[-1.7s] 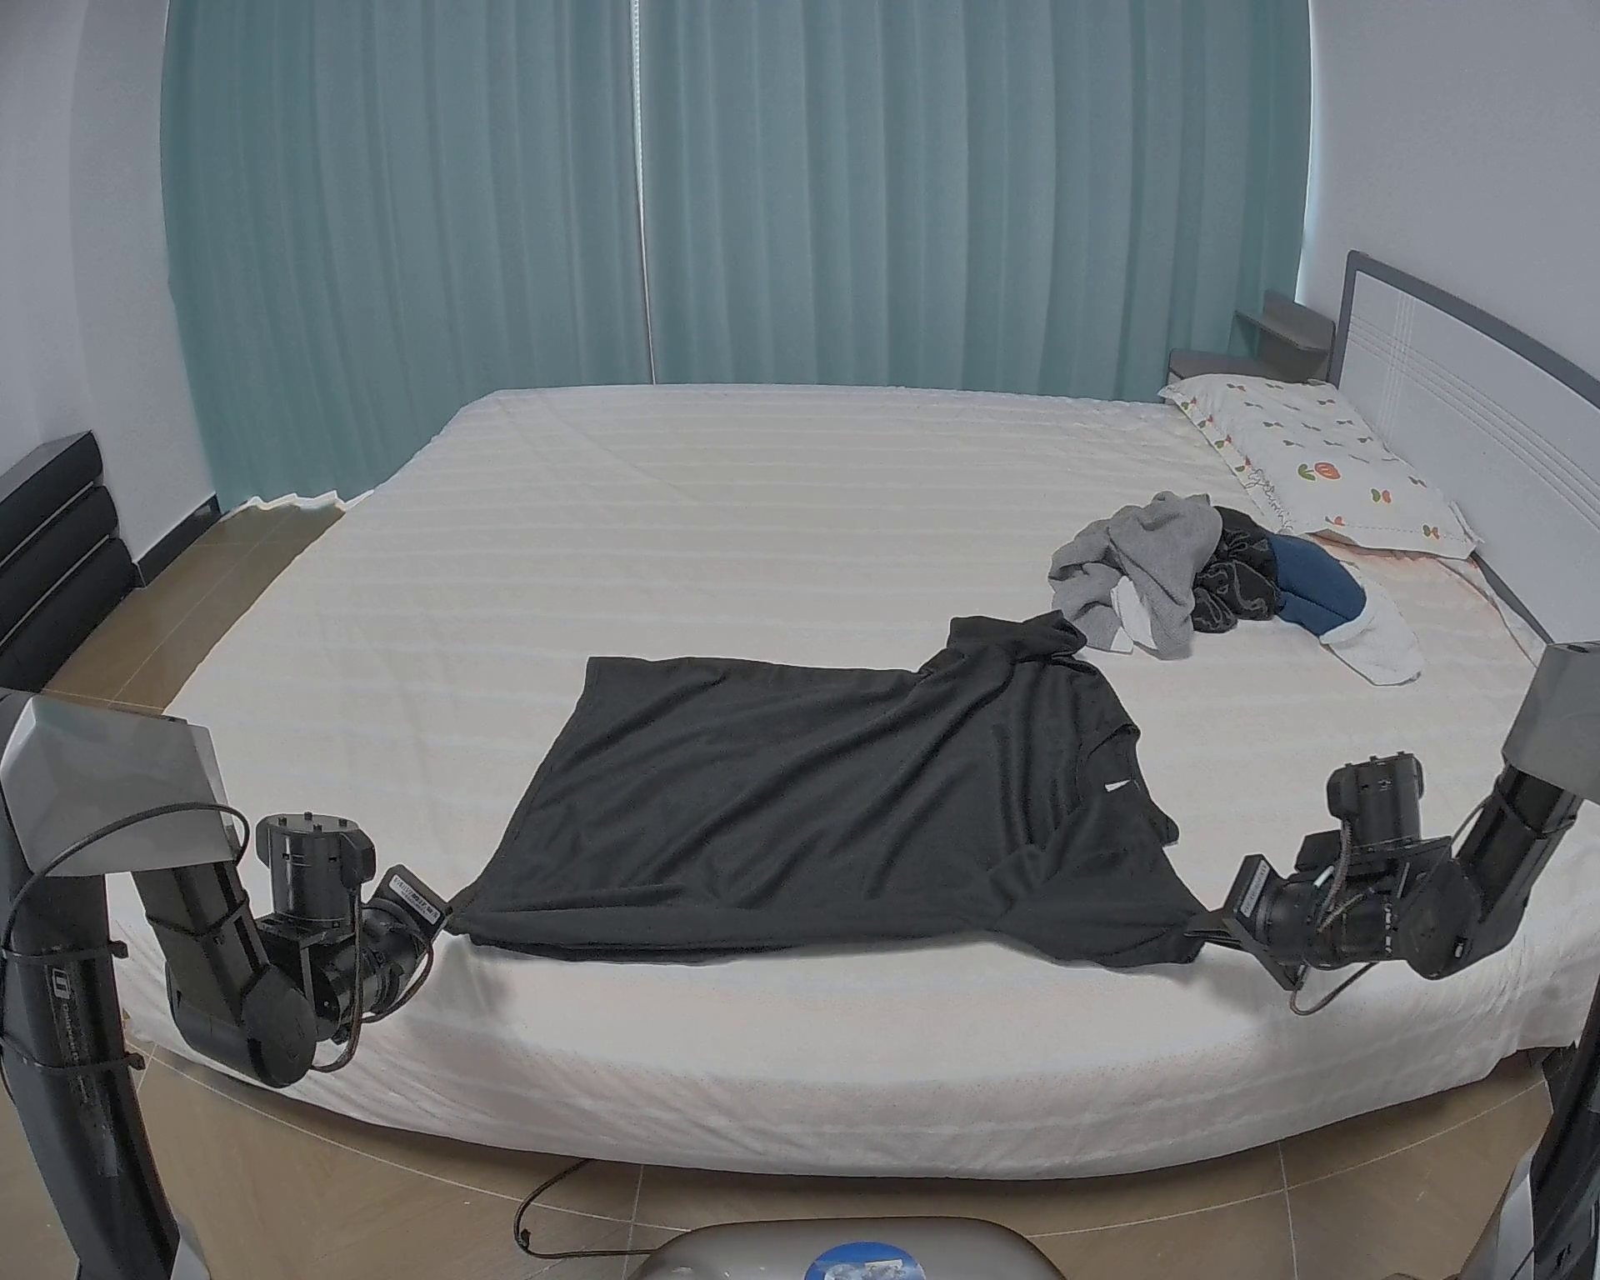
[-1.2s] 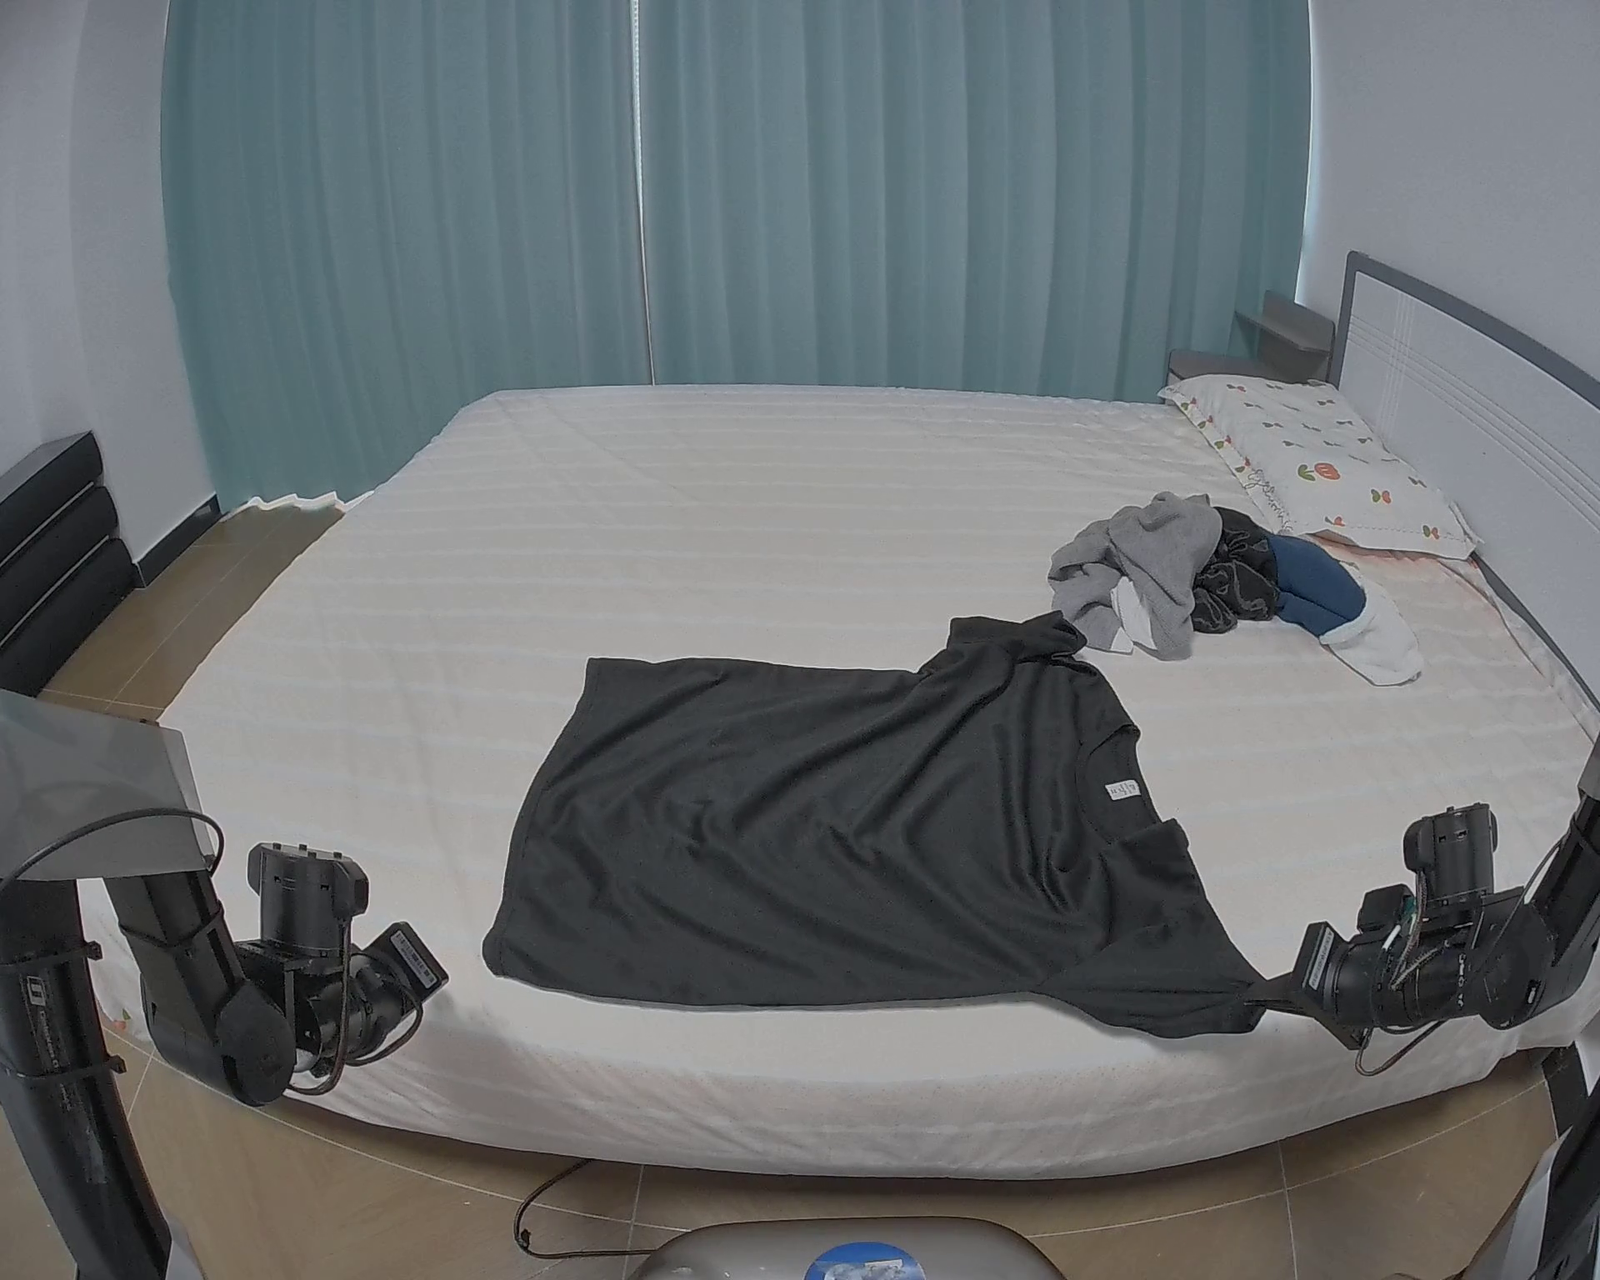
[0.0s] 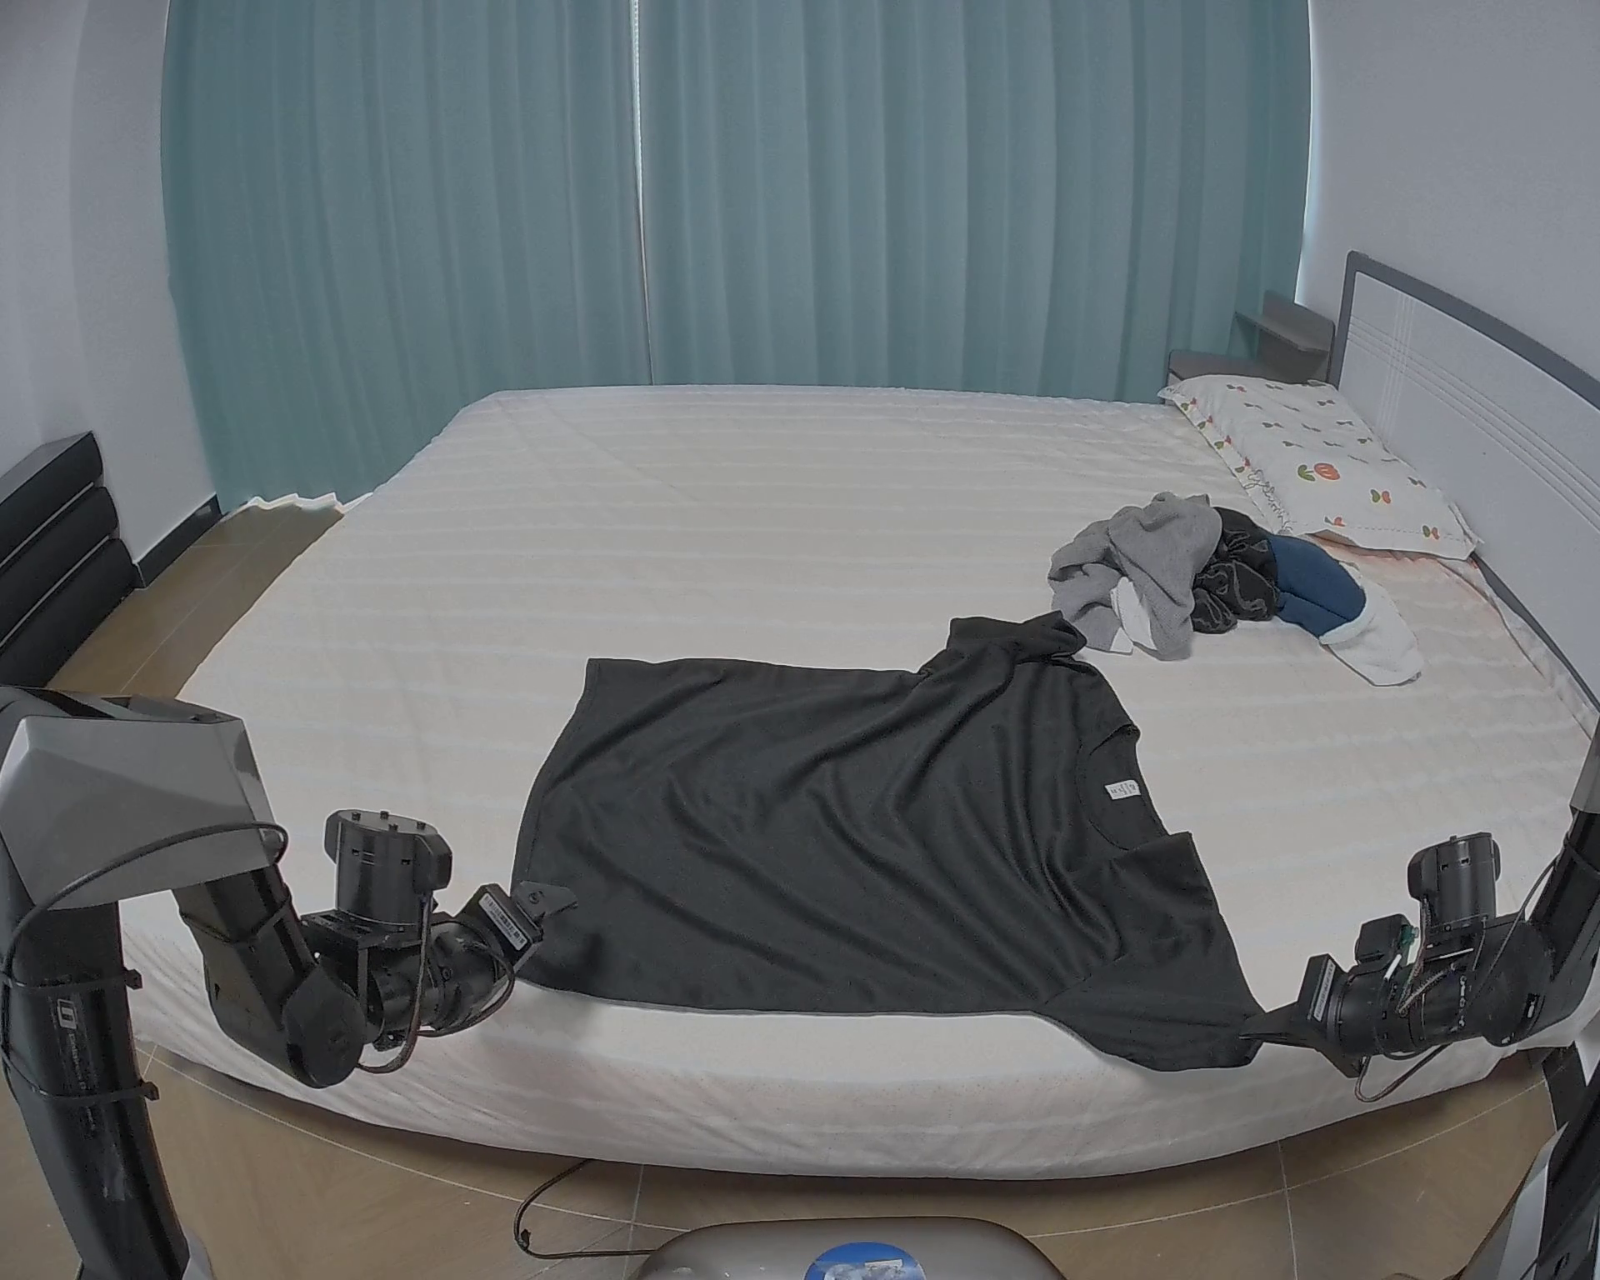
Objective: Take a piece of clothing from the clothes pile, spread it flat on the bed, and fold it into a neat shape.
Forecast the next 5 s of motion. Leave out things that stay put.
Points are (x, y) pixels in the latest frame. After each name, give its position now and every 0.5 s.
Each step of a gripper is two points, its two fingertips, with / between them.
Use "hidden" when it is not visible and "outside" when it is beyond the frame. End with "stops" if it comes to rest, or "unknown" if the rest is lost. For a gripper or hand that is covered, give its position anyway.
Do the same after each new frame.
black T-shirt: (868, 842) (868, 842) (864, 851) (862, 874) stops
robot's left gripper: (496, 975)/(568, 902) (529, 960)/(546, 946) (490, 1010)/(495, 1007) (473, 1056)/(479, 1053) (453, 1069)/(513, 1043) (440, 1061)/(536, 1013) (440, 1030)/(519, 963) (438, 1025)/(516, 957) (437, 1028)/(516, 960) (437, 1027)/(517, 959) (429, 1012)/(501, 937)
robot's right gripper: (1249, 1018)/(1252, 1020) (1250, 1019)/(1254, 1022) (1256, 1029)/(1259, 1032) (1250, 1089)/(1254, 1091) (1225, 1120)/(1240, 1123) (1214, 1034)/(1280, 1058) (1192, 968)/(1254, 993) (1216, 1000)/(1219, 1001) (1235, 1036)/(1238, 1037) (1238, 1036)/(1256, 1040) (1224, 978)/(1282, 1008)

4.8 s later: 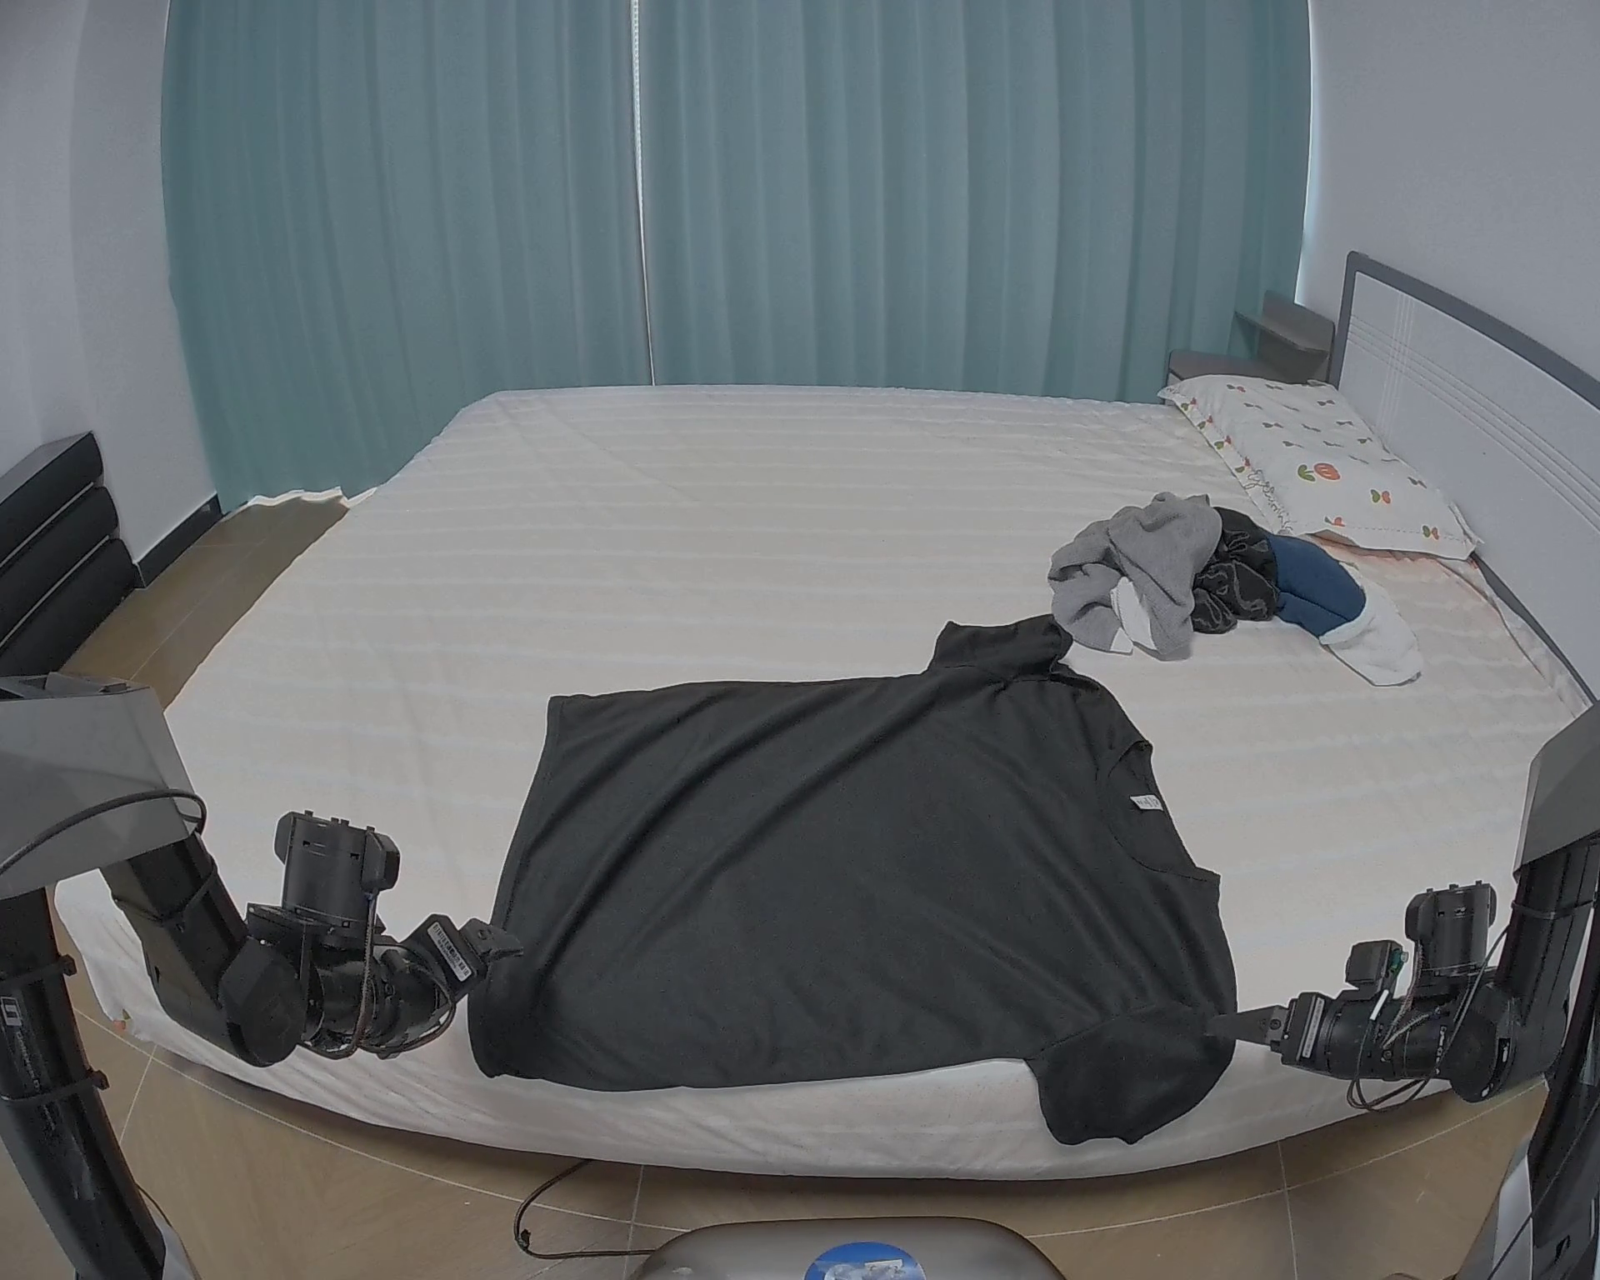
black T-shirt: (860, 885) (870, 885) (891, 895) (901, 945) (904, 975) (905, 980) (905, 980) (904, 979) (899, 972) stops
robot's left gripper: (434, 1016)/(512, 947) (428, 1008)/(499, 931) (427, 998)/(494, 917) (429, 990)/(494, 908) (433, 971)/(494, 884) (472, 820)/(529, 732) (535, 800)/(594, 727) (563, 780)/(577, 761) (537, 729)/(540, 725) stops
robot's right gripper: (1218, 1010)/(1279, 1032) (1231, 945)/(1287, 979) (1234, 923)/(1286, 965) (1233, 921)/(1285, 963) (1231, 914)/(1280, 962) (1229, 894)/(1270, 953) (1216, 890)/(1249, 956) (1206, 900)/(1241, 965) (1211, 894)/(1244, 960) (1219, 824)/(1252, 887) (1185, 709)/(1237, 767)

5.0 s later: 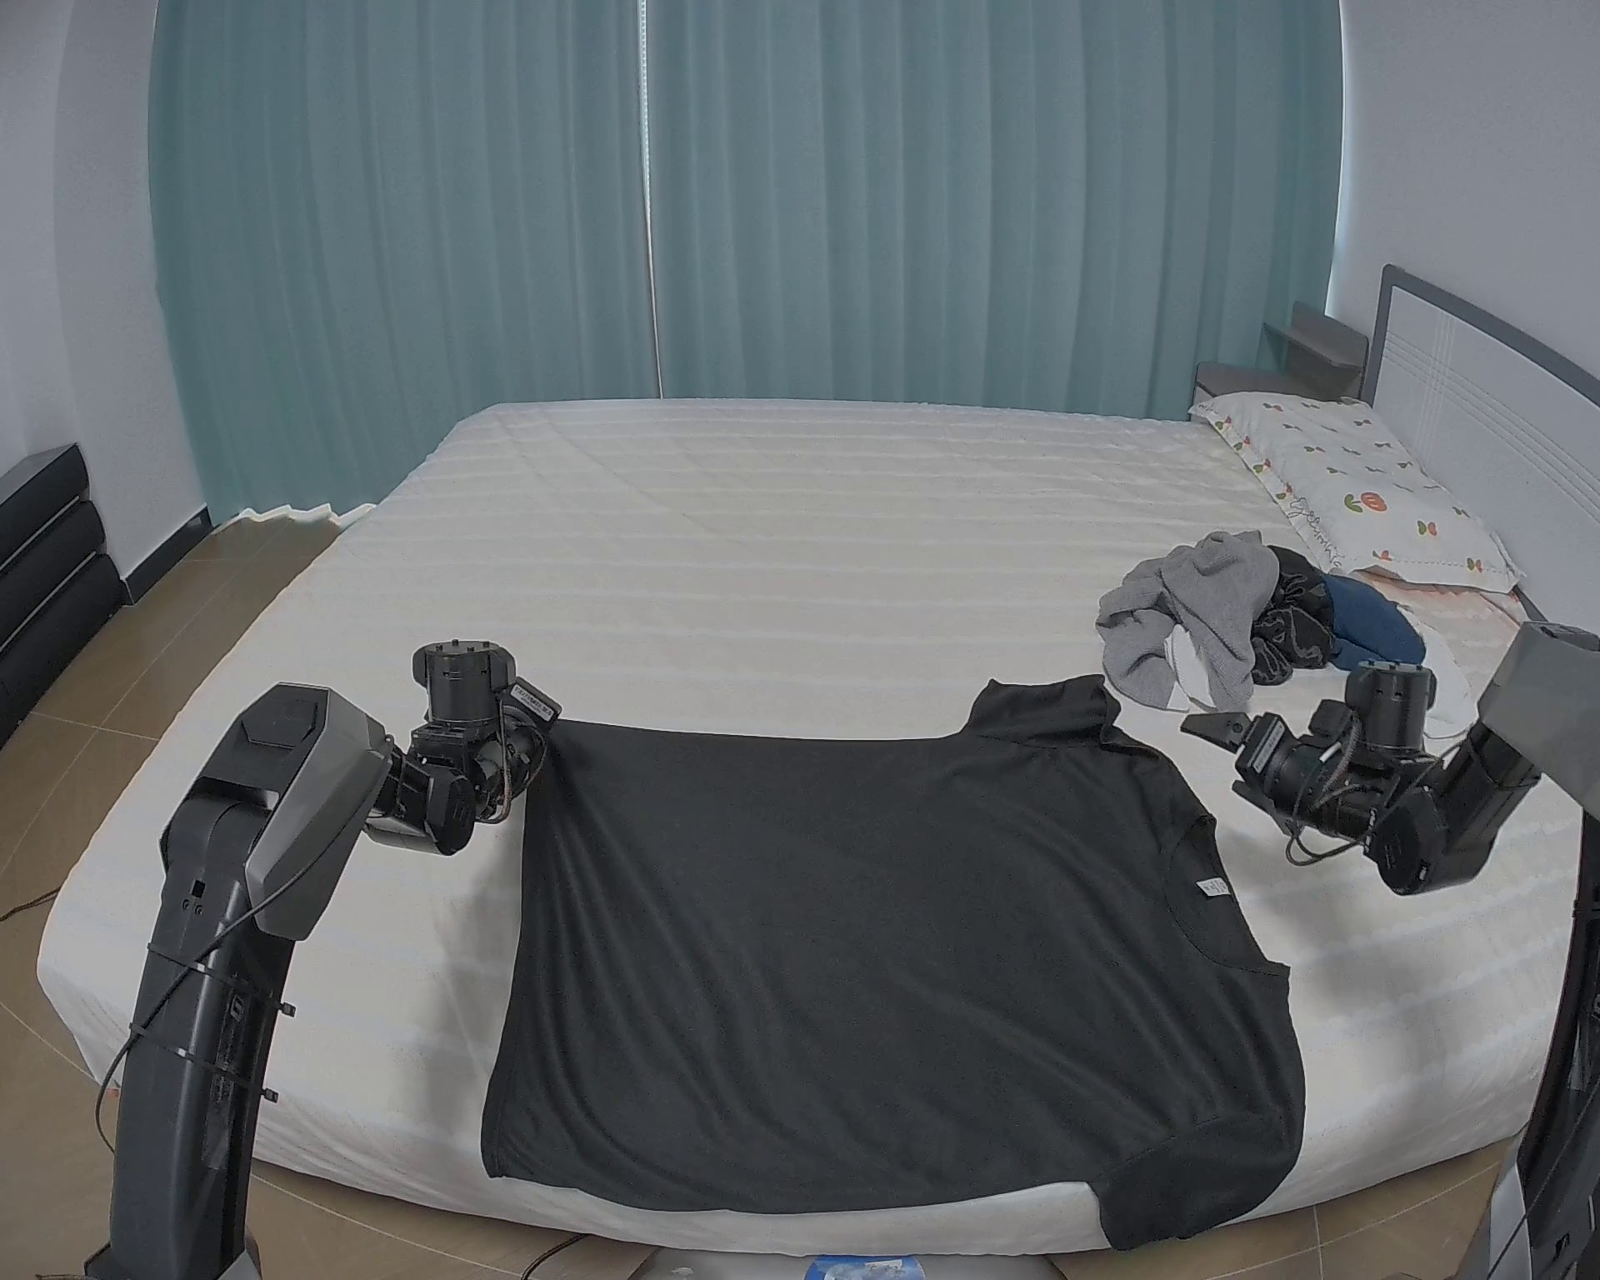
black T-shirt: (897, 965) (897, 966) (897, 964) (897, 945) (897, 939) (899, 946) (900, 947) (900, 947) (898, 927) (896, 903) (885, 887)
robot's left gripper: (531, 724)/(534, 720) (526, 739)/(528, 735) (526, 739)/(528, 735) (520, 710)/(522, 705) (520, 704)/(522, 700) (508, 743)/(548, 677) (498, 774)/(546, 698) (469, 782)/(518, 697) (460, 933)/(520, 841) (471, 1007)/(528, 912) (477, 1013)/(533, 918)
robot's right gripper: (1185, 709)/(1237, 767) (1129, 715)/(1195, 751) (1146, 725)/(1150, 727) (1181, 691)/(1185, 693) (1182, 687)/(1186, 690) (1145, 680)/(1199, 718) (1183, 641)/(1239, 693) (1200, 692)/(1251, 753) (1219, 820)/(1264, 887) (1240, 884)/(1275, 953) (1237, 894)/(1274, 961)

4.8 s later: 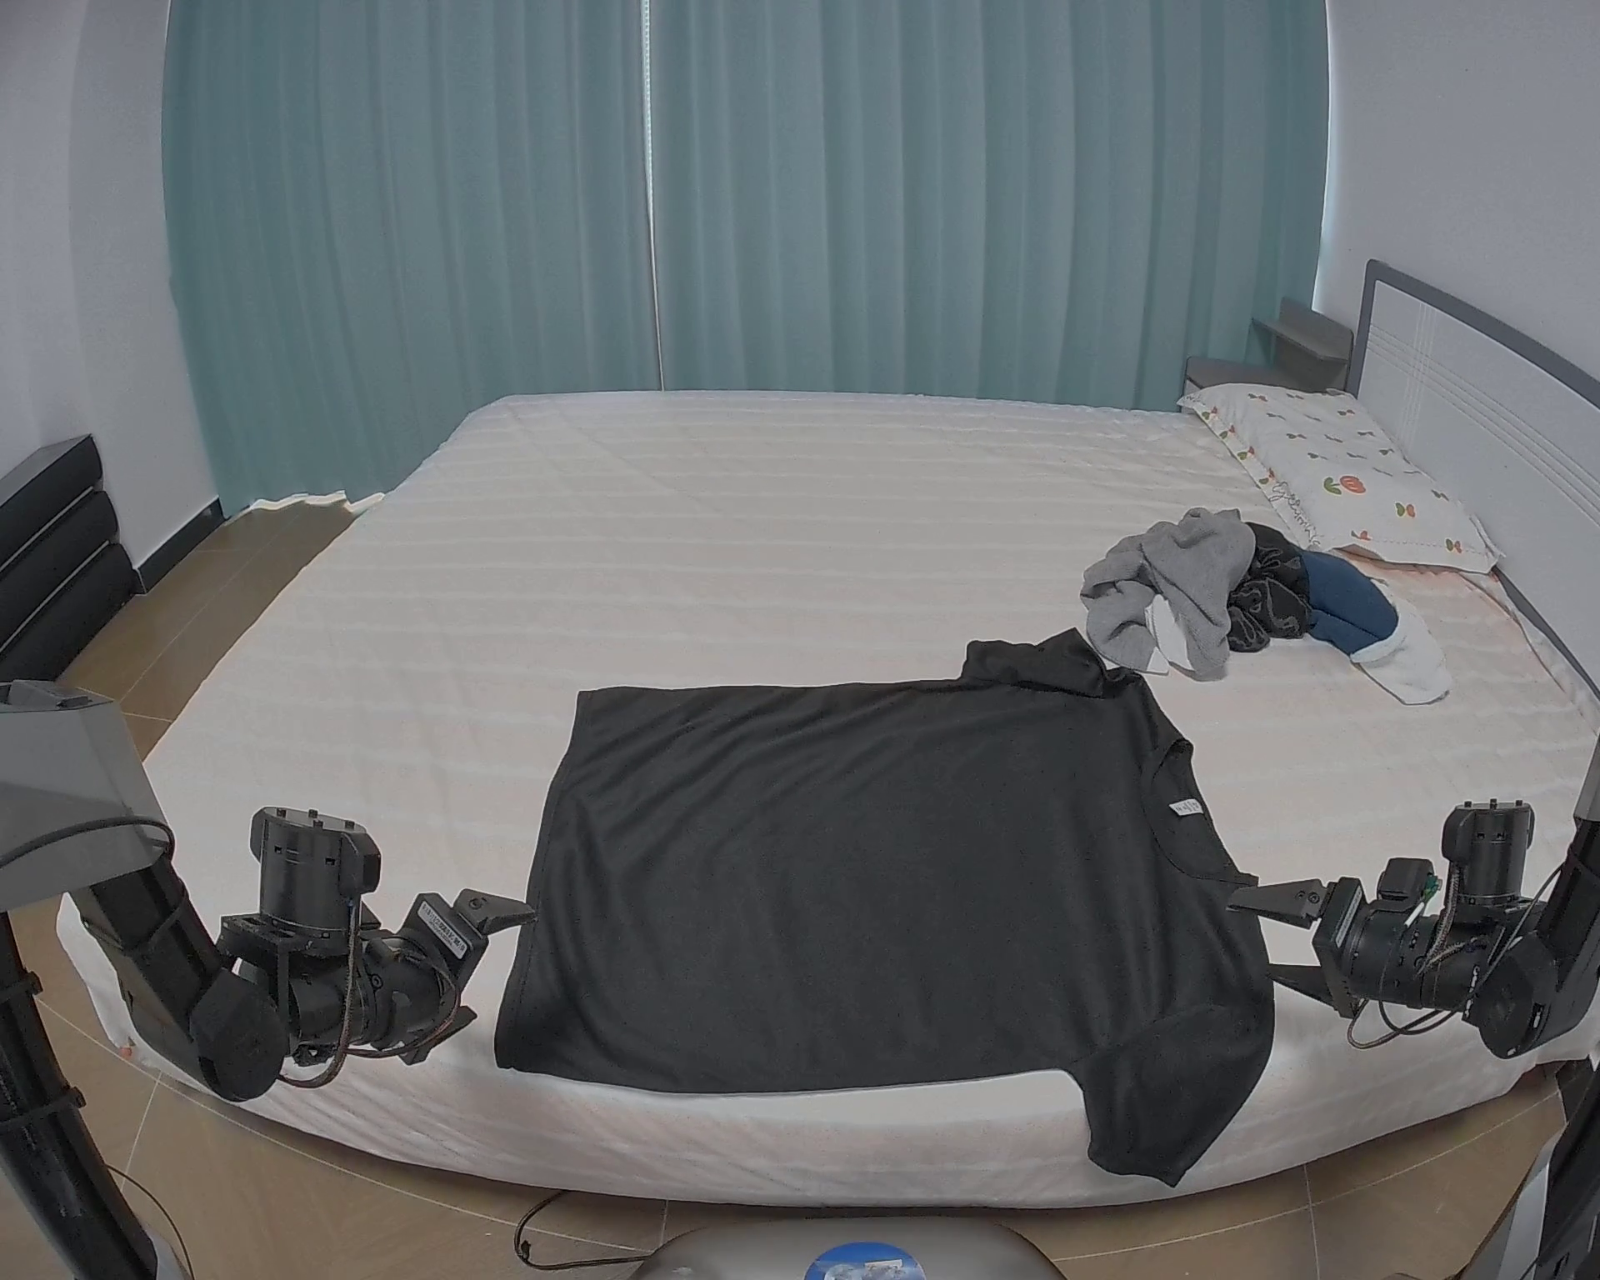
black T-shirt: (895, 888) (870, 886) (855, 886) stops
robot's left gripper: (473, 1011)/(529, 916) (477, 1007)/(533, 911) (440, 1024)/(515, 956) (432, 1031)/(511, 975) (457, 1046)/(539, 995) (454, 1046)/(536, 995) (481, 1025)/(486, 1021) stops
robot's right gripper: (1239, 891)/(1275, 959) (1236, 896)/(1273, 963) (1230, 910)/(1271, 972) (1227, 916)/(1268, 977) (1227, 903)/(1268, 961) (1224, 916)/(1265, 973) (1225, 917)/(1266, 975) (1215, 935)/(1261, 989) (1180, 931)/(1228, 974) (1192, 892)/(1194, 895) (1171, 845)/(1201, 873)

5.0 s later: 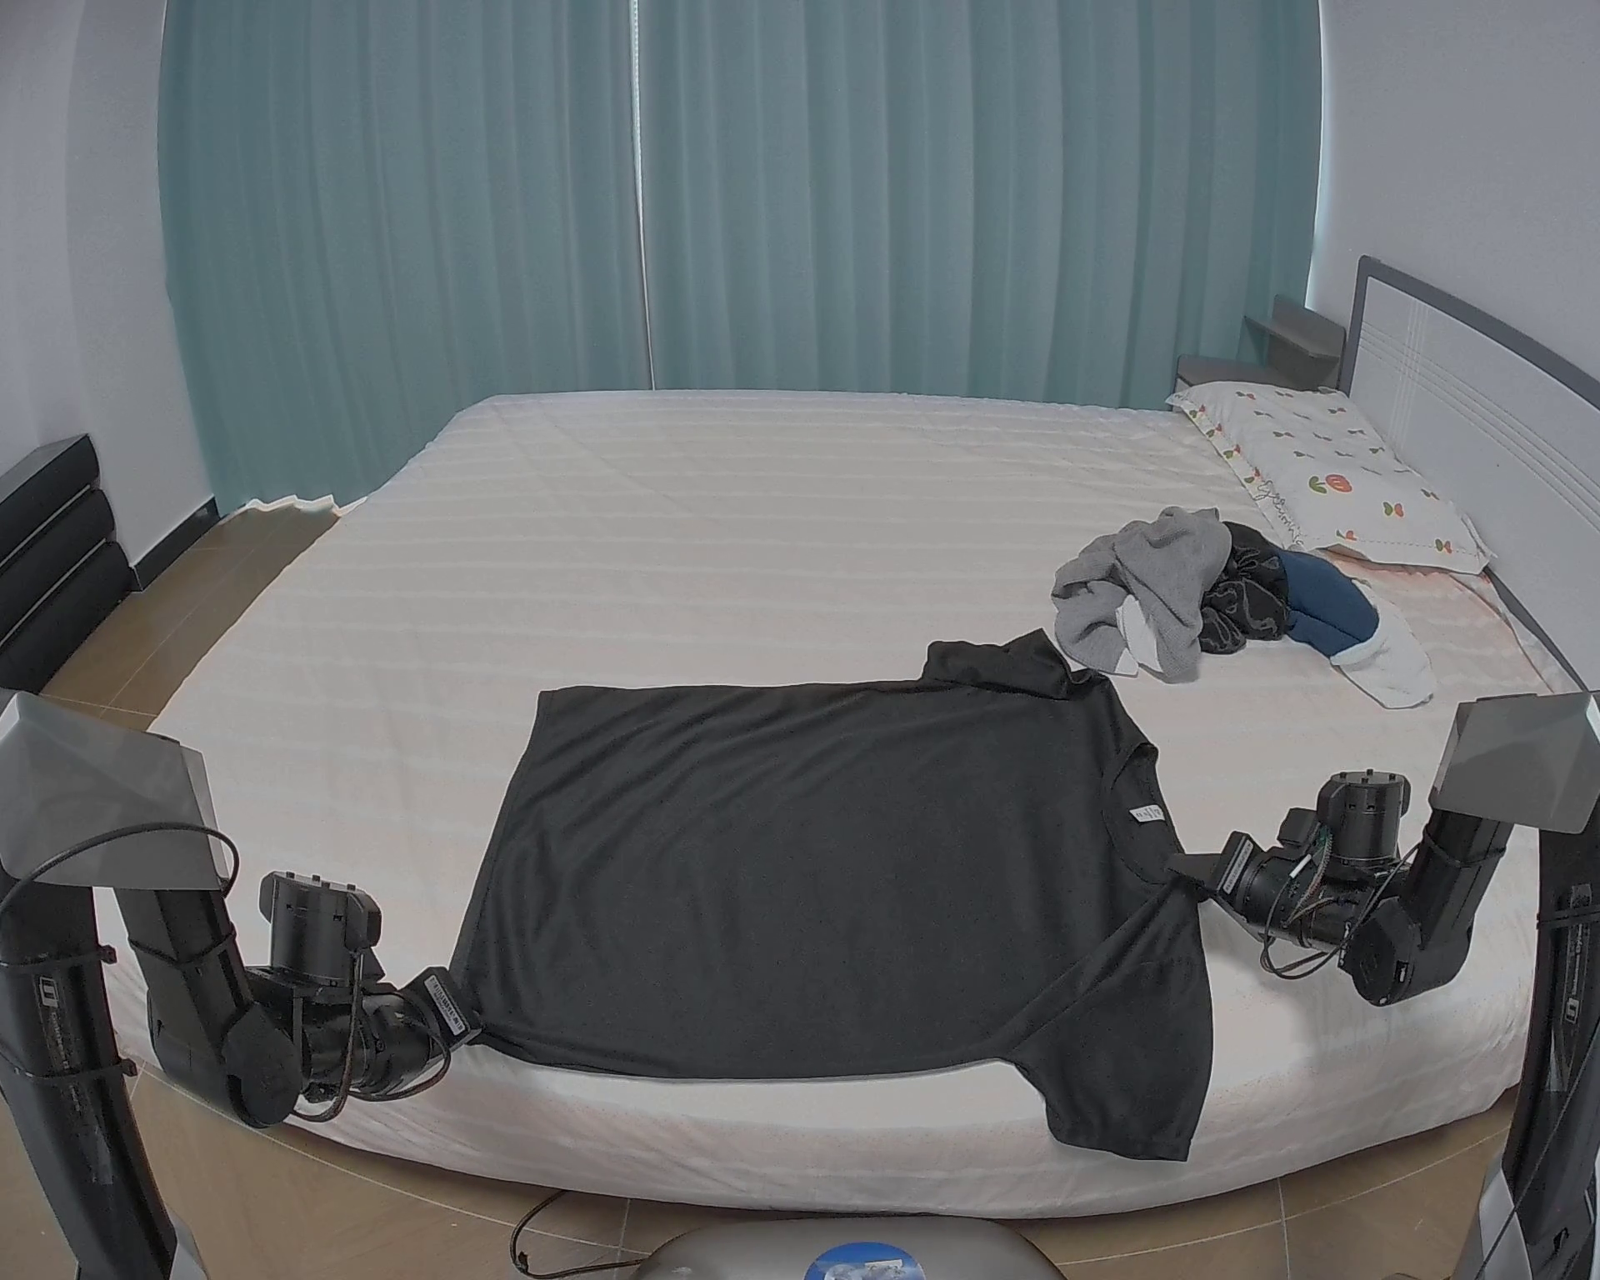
black T-shirt: (852, 880) (852, 880) (852, 880) (852, 880) (852, 880) (853, 880) (855, 879) (857, 878) (859, 881) (862, 903) (864, 930)
robot's left gripper: (472, 1025)/(477, 1022) (472, 1026)/(477, 1022) (471, 1026)/(476, 1023) (471, 1027)/(476, 1023) (471, 1026)/(476, 1023) (471, 1026)/(476, 1023) (471, 1025)/(476, 1021) (467, 1025)/(472, 1022) (441, 1025)/(447, 1022) (434, 1064)/(441, 1062) (424, 1086)/(430, 1085)
robot's right gripper: (1171, 845)/(1201, 873) (1180, 890)/(1226, 941) (1157, 950)/(1210, 990) (1151, 980)/(1209, 1010) (1165, 976)/(1223, 1004) (1151, 985)/(1209, 1012) (1186, 998)/(1189, 999) (1202, 992)/(1205, 994) (1239, 1038)/(1242, 1039) (1253, 1061)/(1256, 1062) (1265, 1094)/(1268, 1094)

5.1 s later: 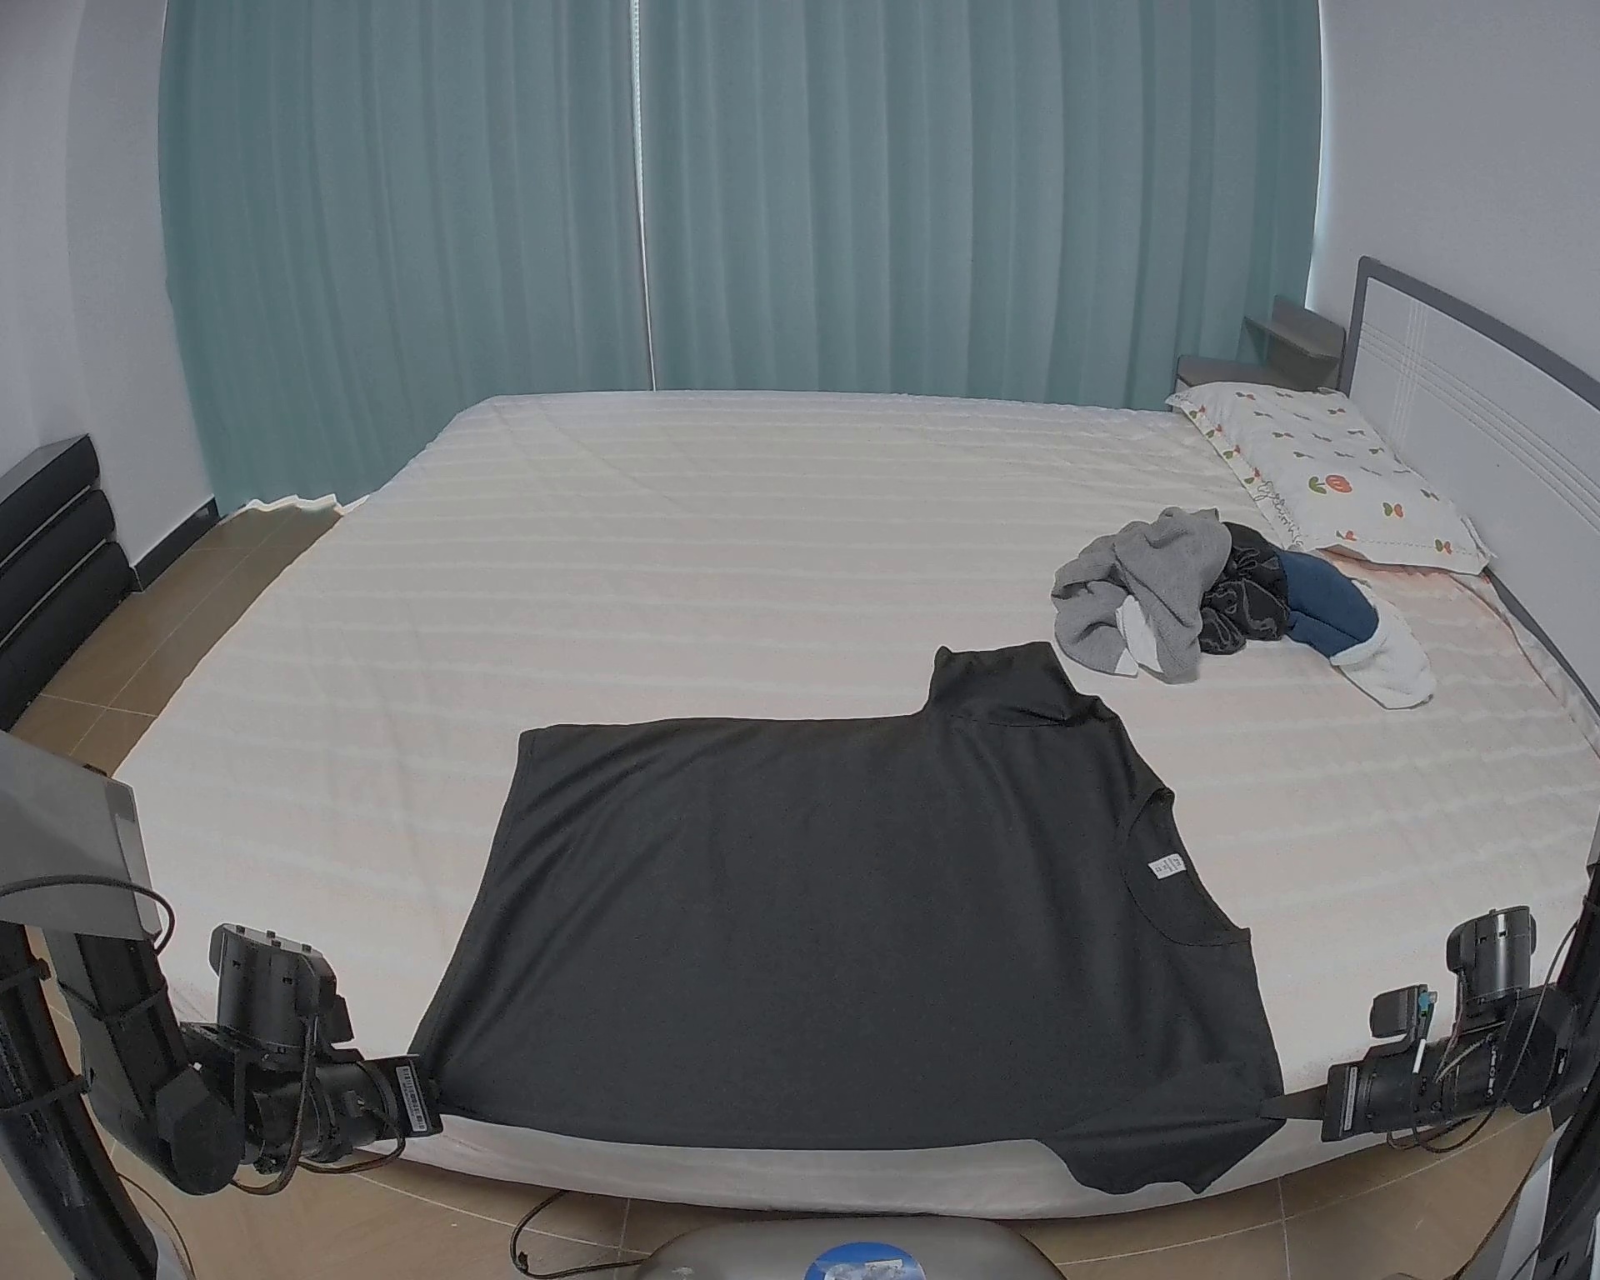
black T-shirt: (865, 935) (865, 915) (865, 895) (860, 880) stops
robot's left gripper: (422, 1093)/(428, 1092) (410, 1121)/(417, 1121) (418, 1018)/(425, 1017) (425, 933)/(431, 929) (439, 907)/(445, 904) (467, 899)/(473, 895) (499, 892)/(505, 888) (469, 913)/(540, 838) (449, 936)/(509, 846) (435, 950)/(493, 857) (425, 951)/(480, 859)
robot's right gripper: (1271, 1098)/(1274, 1098) (1281, 1104)/(1284, 1103) (1288, 1024)/(1291, 1023) (1273, 916)/(1276, 917) (1258, 879)/(1261, 881) (1237, 847)/(1240, 849) (1206, 854)/(1210, 856) (1158, 807)/(1215, 862) (1170, 868)/(1228, 919) (1155, 900)/(1214, 946) (1173, 948)/(1179, 952)

